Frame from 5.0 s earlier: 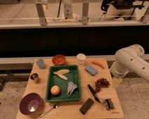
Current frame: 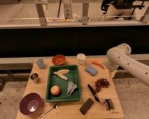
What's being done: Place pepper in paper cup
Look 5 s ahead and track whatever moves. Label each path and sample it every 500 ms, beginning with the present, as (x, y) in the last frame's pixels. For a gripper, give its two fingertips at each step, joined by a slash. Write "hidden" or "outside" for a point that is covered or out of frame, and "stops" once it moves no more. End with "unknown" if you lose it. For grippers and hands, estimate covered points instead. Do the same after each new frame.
robot's right gripper: (111, 76)/(101, 63) (111, 75)/(100, 63) (110, 74)/(100, 62) (109, 73)/(99, 62) (108, 73)/(98, 62) (107, 73)/(97, 63) (107, 73)/(97, 63) (106, 73)/(97, 63) (105, 73)/(96, 63) (105, 70)/(97, 60) (104, 68)/(98, 57)

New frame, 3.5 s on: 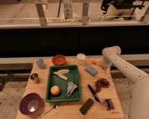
red chili pepper: (98, 64) (98, 64) (98, 64) (98, 64) (98, 64) (98, 63) (96, 62) (95, 61) (94, 60) (93, 59) (92, 58)
robot's right gripper: (106, 73)/(97, 63) (105, 73)/(96, 63) (105, 70)/(97, 60) (104, 68)/(98, 57) (103, 68)/(99, 57) (101, 69)/(97, 58) (100, 68)/(97, 60) (99, 65)/(99, 63) (98, 64)/(97, 64) (98, 62)/(98, 61) (97, 59)/(97, 58)

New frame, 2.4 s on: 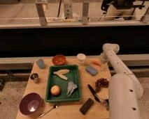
red chili pepper: (98, 64) (97, 63) (96, 62) (95, 60) (94, 59) (92, 58) (91, 57) (90, 56) (87, 55) (86, 55) (85, 54)
robot's right gripper: (101, 69)/(97, 58) (101, 68)/(97, 59) (99, 65)/(98, 63) (98, 65)/(98, 64) (98, 62)/(98, 61) (98, 60)/(98, 59) (96, 58)/(96, 57) (93, 55)/(92, 54) (89, 54)/(89, 53) (88, 54)/(88, 53) (86, 52)/(85, 51)

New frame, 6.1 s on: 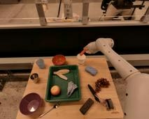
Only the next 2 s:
robot's right gripper: (86, 49)/(85, 49) (87, 48)/(86, 48) (87, 49)/(86, 49) (87, 50)/(86, 49) (88, 53)/(83, 47)

